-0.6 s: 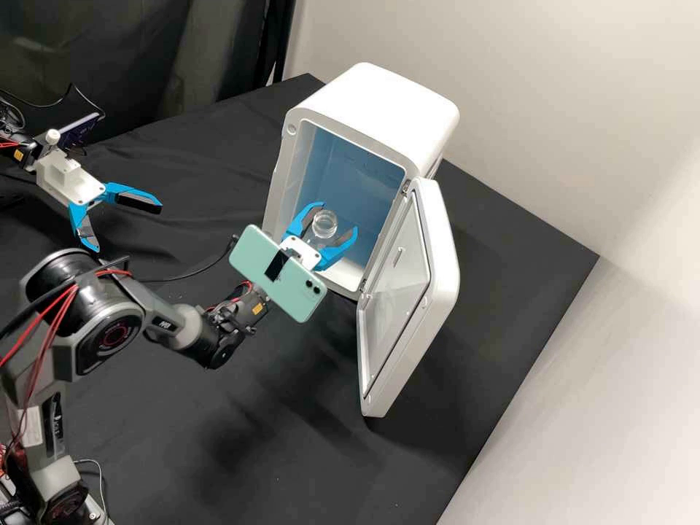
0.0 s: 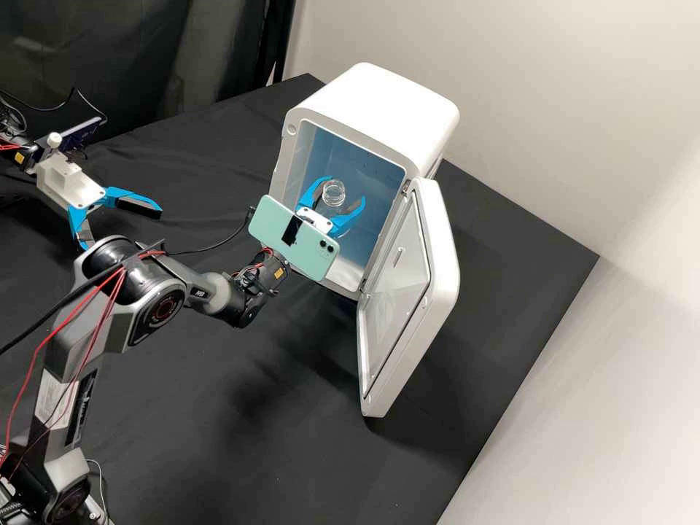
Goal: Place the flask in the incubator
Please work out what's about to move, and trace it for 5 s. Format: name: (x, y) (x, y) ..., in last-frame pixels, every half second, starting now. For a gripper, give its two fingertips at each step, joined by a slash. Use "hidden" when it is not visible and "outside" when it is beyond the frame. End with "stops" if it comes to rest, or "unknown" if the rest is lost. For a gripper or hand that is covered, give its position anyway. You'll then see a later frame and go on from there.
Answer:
clear glass flask: (329, 212) (335, 216) (340, 220) (346, 224) (347, 218) (349, 211) (344, 223) (342, 225) stops
robot's left gripper: (91, 248)/(155, 207) (90, 253)/(155, 213) (93, 253)/(157, 212) (101, 254)/(161, 212) (100, 257)/(162, 215) (108, 252)/(166, 209) stops
robot's right gripper: (348, 217) (347, 229) (362, 235) (362, 227) (367, 231) (360, 228) (356, 225) (355, 230) (354, 231) (355, 232) (348, 227)

